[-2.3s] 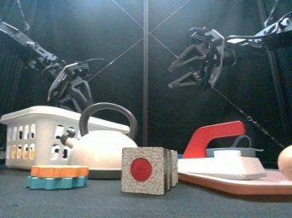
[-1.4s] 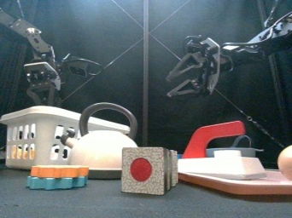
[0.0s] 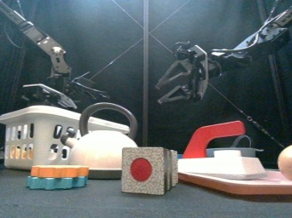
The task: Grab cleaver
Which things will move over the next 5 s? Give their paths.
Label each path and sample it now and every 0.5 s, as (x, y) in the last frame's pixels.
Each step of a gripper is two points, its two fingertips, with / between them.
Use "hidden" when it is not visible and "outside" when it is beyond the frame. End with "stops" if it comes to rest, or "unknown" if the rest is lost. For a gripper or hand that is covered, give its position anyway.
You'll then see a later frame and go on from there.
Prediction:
white plastic basket: (62, 138) (58, 138) stops
left gripper: (31, 143)/(55, 148) (23, 144)/(46, 148) (32, 129)/(47, 134) (43, 119)/(56, 118) (38, 117)/(58, 107) (37, 121)/(65, 113) (40, 121)/(69, 116) (28, 122)/(66, 120) (19, 133)/(63, 132) (24, 143)/(60, 143) (33, 150)/(54, 150)
right gripper: (156, 87)/(159, 102) (156, 89)/(159, 103) (156, 89)/(159, 104) (156, 89)/(159, 104) (158, 89)/(161, 102) (163, 92)/(166, 104) stops

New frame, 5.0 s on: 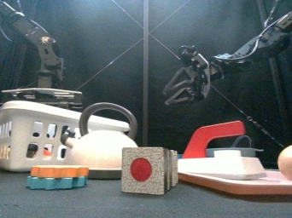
left gripper: (33, 150)/(54, 150) (32, 152)/(52, 151) (32, 151)/(52, 151) (32, 150)/(51, 149) (30, 154)/(48, 154) (31, 157)/(48, 157) (33, 158)/(49, 158) (35, 152)/(52, 151) (36, 147)/(55, 145) (36, 150)/(53, 148) (35, 155)/(50, 154)

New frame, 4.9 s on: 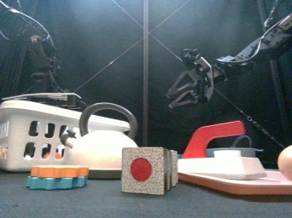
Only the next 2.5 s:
left gripper: (36, 154)/(50, 153) (33, 159)/(48, 159) (33, 161)/(48, 161) (32, 162)/(47, 162) (33, 162)/(48, 162) (36, 159)/(49, 159)

